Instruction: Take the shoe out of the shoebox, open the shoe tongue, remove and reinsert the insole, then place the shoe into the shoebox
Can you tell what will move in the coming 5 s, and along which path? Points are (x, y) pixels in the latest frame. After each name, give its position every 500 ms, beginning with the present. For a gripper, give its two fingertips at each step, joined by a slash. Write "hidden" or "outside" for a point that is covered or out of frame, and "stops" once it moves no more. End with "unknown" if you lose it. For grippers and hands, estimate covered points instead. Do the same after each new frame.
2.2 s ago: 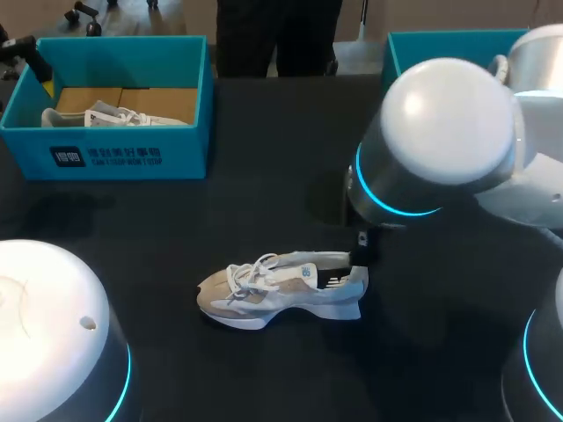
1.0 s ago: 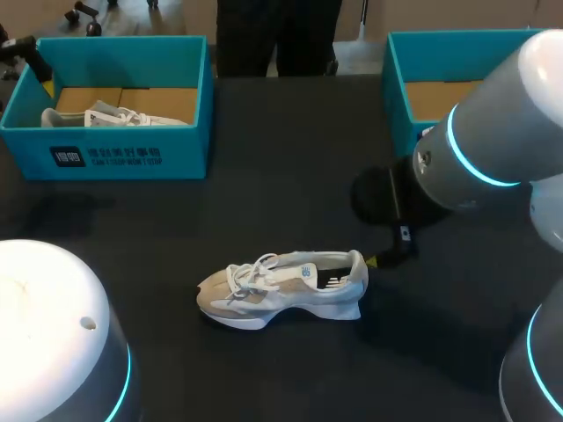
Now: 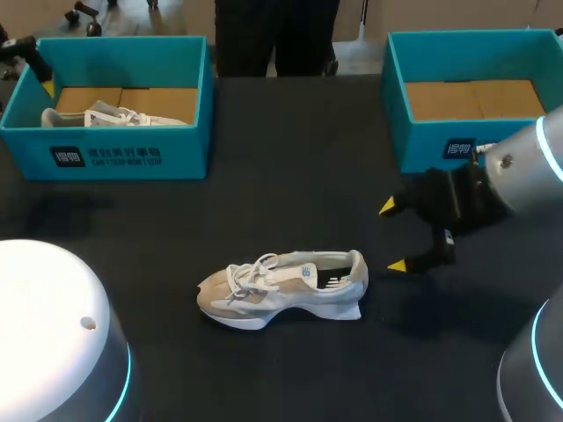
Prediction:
robot's right gripper: (392, 266)/(385, 218) (408, 270)/(400, 224) (410, 284)/(405, 239) (404, 299)/(400, 255) (398, 301)/(396, 259) (399, 302)/(396, 259) (390, 302)/(388, 260) (369, 301)/(369, 259) (353, 303)/(353, 262) (341, 307)/(340, 266) (335, 310)/(333, 269)

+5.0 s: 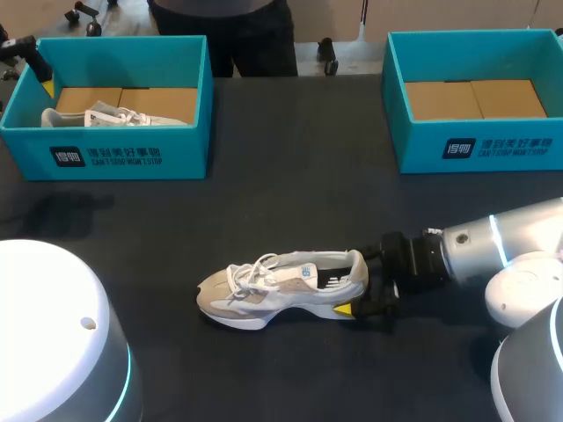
robot's left gripper: (50, 94)/(3, 108) (50, 94)/(3, 108) (50, 94)/(3, 108) (54, 87)/(7, 113) (78, 94)/(47, 131) (94, 105)/(89, 147) (113, 114)/(126, 156) (112, 115)/(125, 157) (107, 123)/(133, 160) (120, 144)/(166, 164) (162, 162)/(215, 170)

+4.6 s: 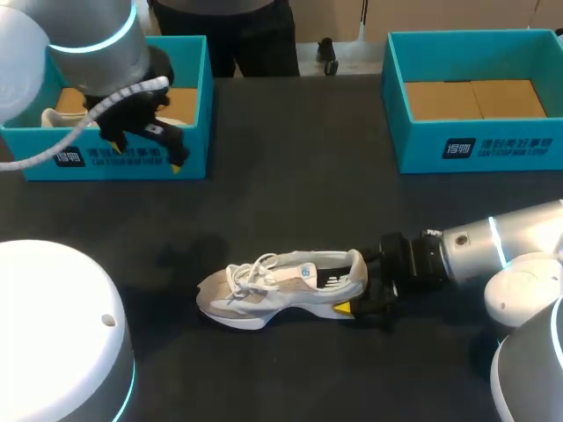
robot's left gripper: (126, 148)/(175, 165) (171, 165)/(224, 173) (209, 201)/(263, 203) (242, 237)/(297, 240) (260, 250)/(313, 254) (270, 260)/(320, 264) (276, 266)/(324, 270) (275, 271)/(322, 278) (261, 272)/(307, 279) (257, 268)/(290, 272) (270, 268)/(273, 268)

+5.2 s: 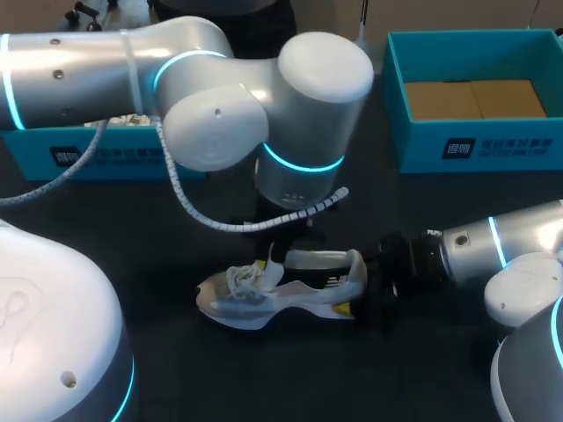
robot's left gripper: (266, 265)/(269, 266) (236, 267)/(239, 268) (213, 277)/(216, 277) (201, 287)/(219, 289) (185, 278)/(226, 283) (194, 260)/(245, 269) (213, 222)/(262, 238) (226, 207)/(265, 239) (248, 231)/(253, 243) (276, 242)/(276, 243) (295, 253)/(294, 254)

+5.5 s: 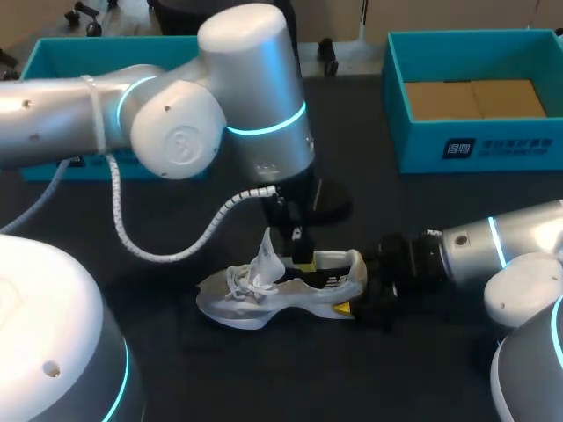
robot's left gripper: (309, 269)/(309, 269) (320, 273)/(320, 274) (319, 274)/(319, 275) (319, 274)/(319, 274) (325, 291)/(325, 291) (326, 296)/(326, 296) (325, 289)/(323, 301) (328, 288)/(324, 302) (325, 293)/(324, 295) (321, 291)/(321, 292) (313, 286)/(313, 287)

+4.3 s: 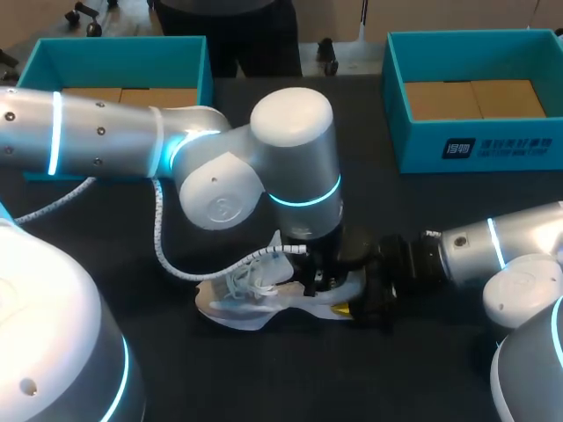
black and blue insole: (289, 289) (289, 288) (289, 284) (289, 281) (289, 274) (290, 270) (301, 268) (303, 270) stops
robot's left gripper: (323, 292)/(323, 293) (315, 289)/(314, 290) (311, 283)/(311, 284) (309, 278)/(309, 279) (301, 268)/(300, 269) (305, 259)/(304, 260) (321, 256)/(320, 257) (330, 257)/(323, 270) (322, 248)/(307, 278) (326, 250)/(319, 287) (332, 254)/(329, 289)

